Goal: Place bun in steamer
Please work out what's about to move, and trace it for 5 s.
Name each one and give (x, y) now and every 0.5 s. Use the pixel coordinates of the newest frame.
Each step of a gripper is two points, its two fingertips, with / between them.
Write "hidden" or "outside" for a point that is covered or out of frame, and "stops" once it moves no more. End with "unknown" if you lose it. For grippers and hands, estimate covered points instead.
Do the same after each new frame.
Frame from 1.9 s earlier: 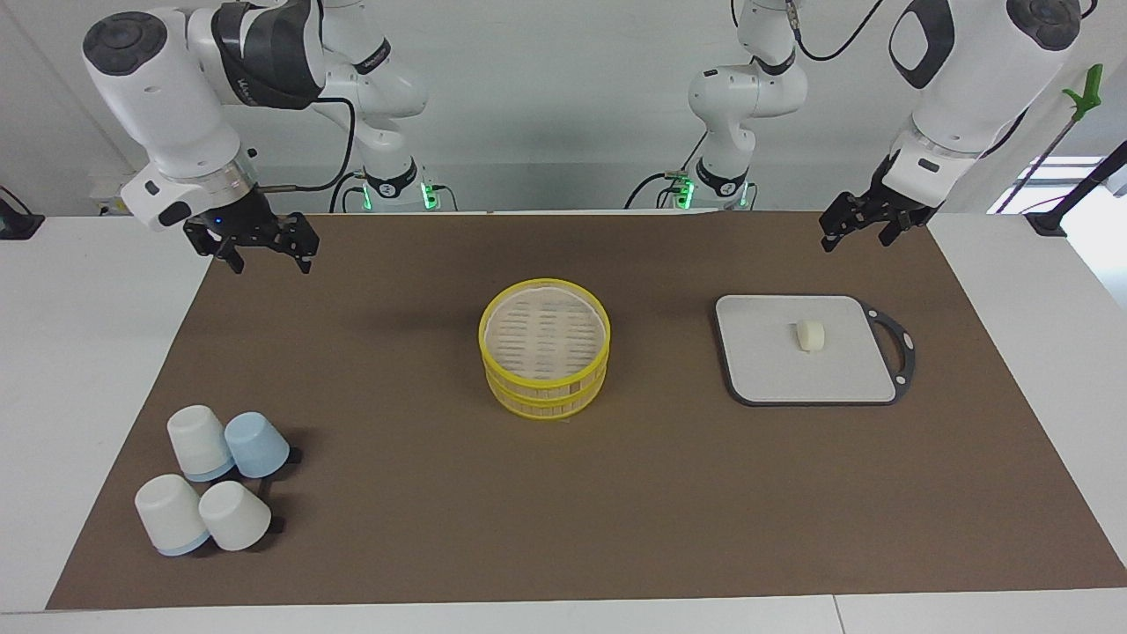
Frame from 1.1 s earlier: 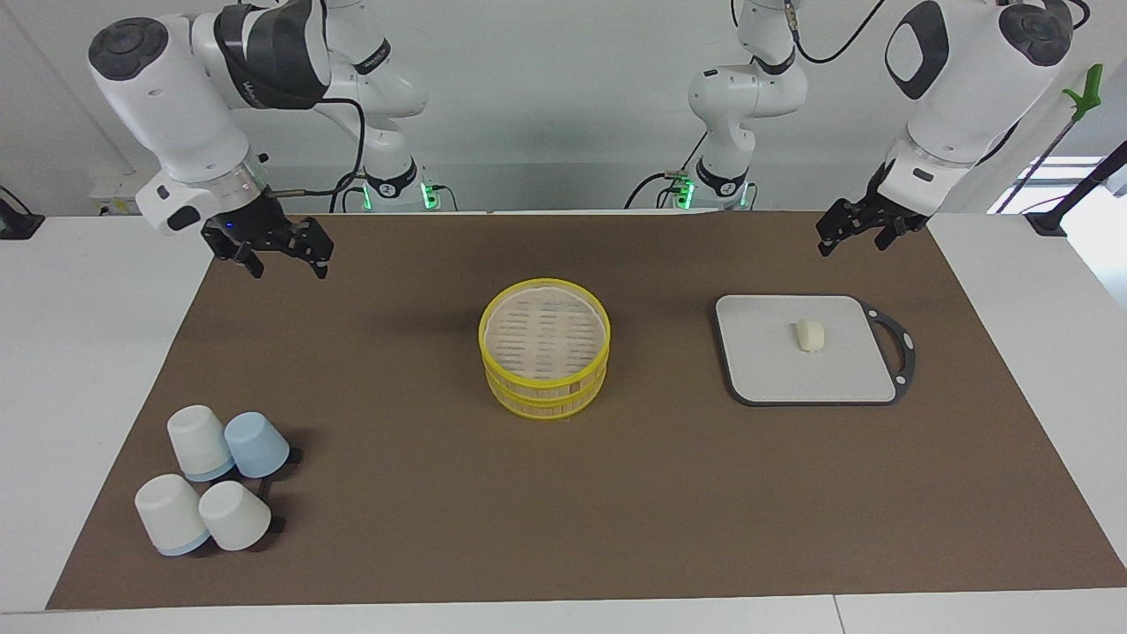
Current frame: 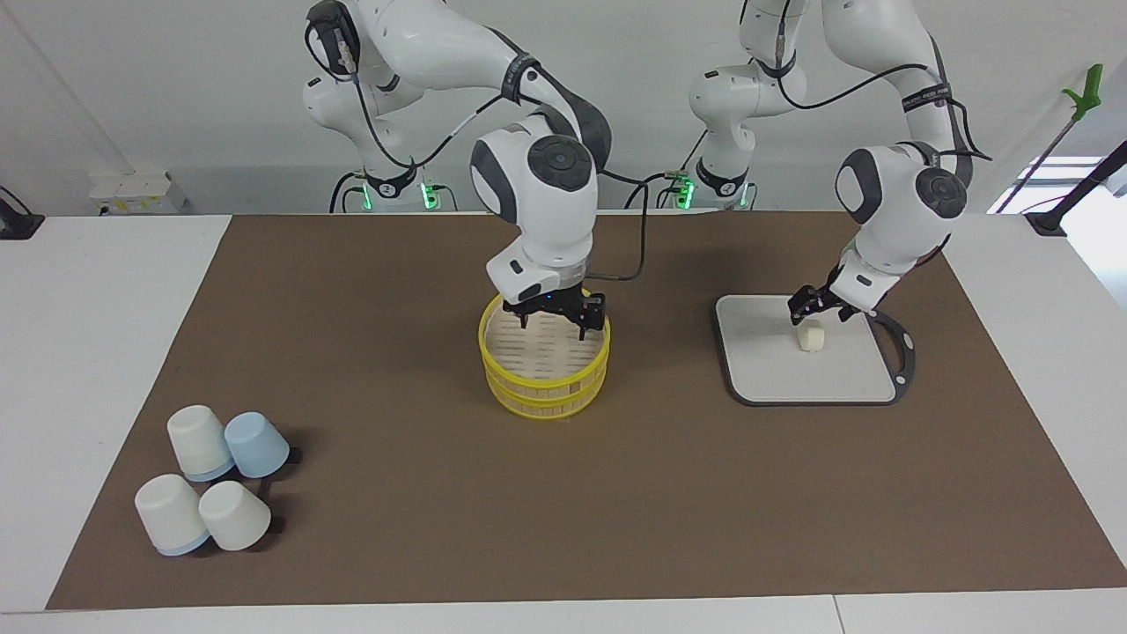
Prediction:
yellow-rimmed steamer lid: (544, 336) (544, 336) (544, 336) (544, 336) (543, 332) (512, 326) (346, 362) (278, 380) (291, 379) stops
small white bun: (810, 335) (810, 335) (810, 335) (810, 335) (810, 335) (797, 326) (715, 319) (631, 309) (556, 330) (546, 345) (543, 347)
robot's left gripper: (796, 322)/(840, 318) (789, 330)/(831, 326) (790, 331)/(829, 327) (792, 335)/(823, 332) (800, 336)/(814, 334) (786, 326)/(801, 324) (706, 319)/(720, 313) (615, 307)/(631, 301) (540, 337)/(555, 331) (530, 348)/(546, 342) (523, 353)/(563, 338)
robot's right gripper: (526, 326)/(578, 338) (572, 332)/(623, 341) (575, 346)/(625, 354) (591, 346)/(617, 350) (605, 339)/(610, 339) (583, 329)/(588, 330) (432, 359)/(437, 360) (362, 370)/(367, 370) (366, 367)/(372, 367) stops

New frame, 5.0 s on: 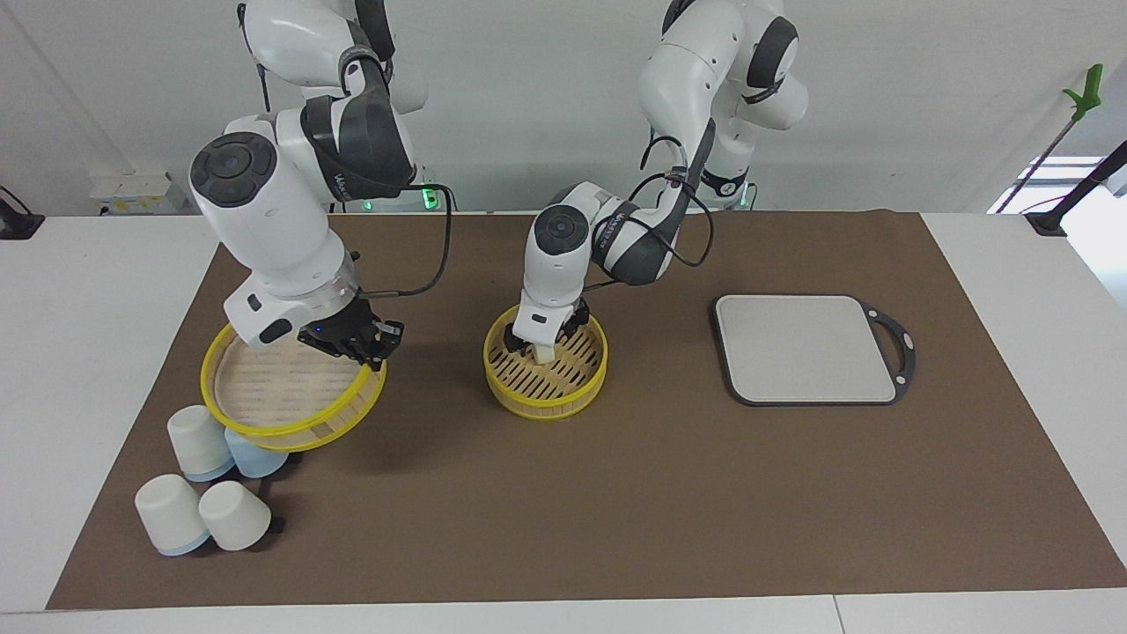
yellow-rimmed steamer lid: (294, 377) (299, 374) (301, 373) (381, 352) (481, 332) (518, 332) (529, 335) (534, 337) stops
robot's left gripper: (523, 354)/(565, 337) (597, 363)/(639, 339) (763, 315)/(807, 296) (820, 276)/(866, 262) (809, 239)/(858, 228) (823, 234)/(873, 226) (821, 250)/(873, 242) stops
robot's right gripper: (371, 366)/(376, 366) (376, 363)/(381, 364) (382, 365)/(387, 365) (454, 350)/(460, 351) (551, 337)/(556, 338) (584, 341)/(588, 342) (590, 347)/(594, 348) (593, 349)/(598, 350) (601, 348)/(606, 350) stops

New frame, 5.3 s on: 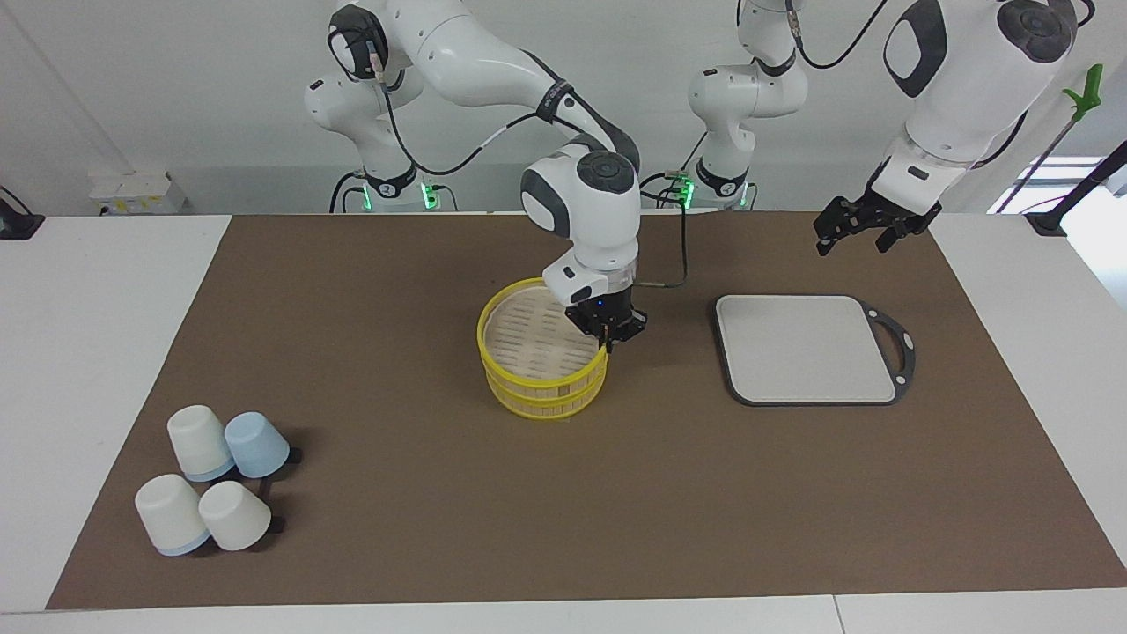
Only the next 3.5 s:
robot's right gripper: (603, 351)/(607, 351) (602, 351)/(609, 353) (581, 340)/(620, 347) (462, 356)/(522, 357) (322, 340)/(386, 339) (286, 310)/(347, 311) (245, 313)/(307, 310) (242, 286)/(302, 284)

